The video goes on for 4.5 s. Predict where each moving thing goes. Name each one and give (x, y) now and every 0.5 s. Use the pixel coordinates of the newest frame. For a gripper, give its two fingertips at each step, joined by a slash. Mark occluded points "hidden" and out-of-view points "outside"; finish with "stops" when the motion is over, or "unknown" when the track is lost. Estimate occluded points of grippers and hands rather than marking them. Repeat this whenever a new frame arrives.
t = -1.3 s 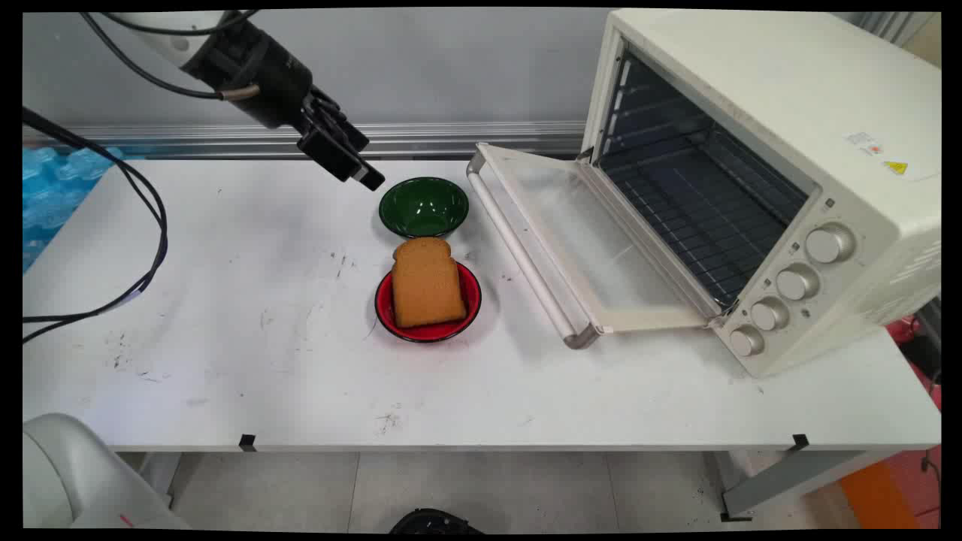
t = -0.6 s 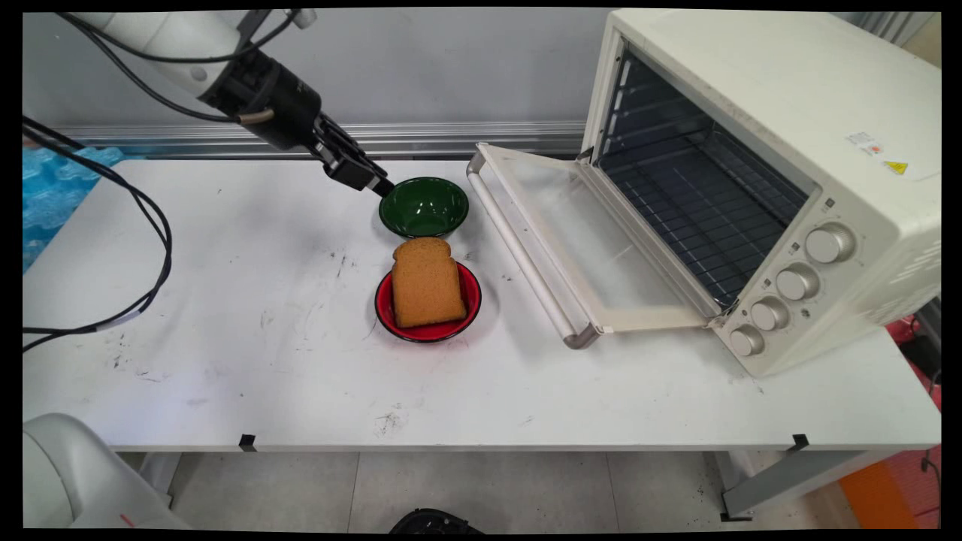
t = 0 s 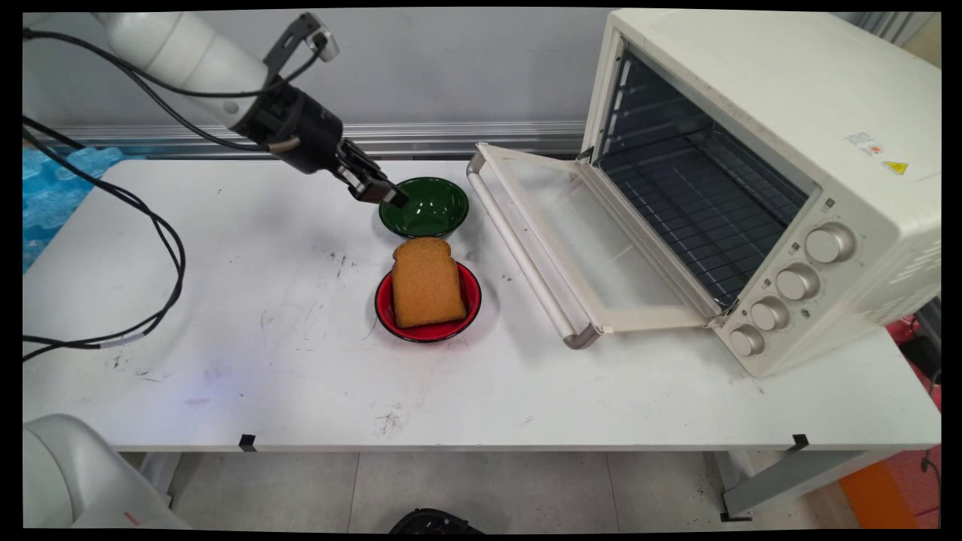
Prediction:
glass oven door with handle: (583, 240) (583, 240) (583, 240) (583, 240) (583, 240) (585, 237) (589, 231) (598, 219) (610, 205) (627, 190)
black robot gripper: (389, 200)/(404, 200) (412, 215)/(430, 217) (434, 226)/(454, 223) (445, 239)/(465, 235) (460, 245)/(478, 240) (476, 238)/(493, 235) (492, 227)/(507, 227) (506, 207)/(521, 207) (520, 183)/(536, 183) (534, 158)/(552, 157)

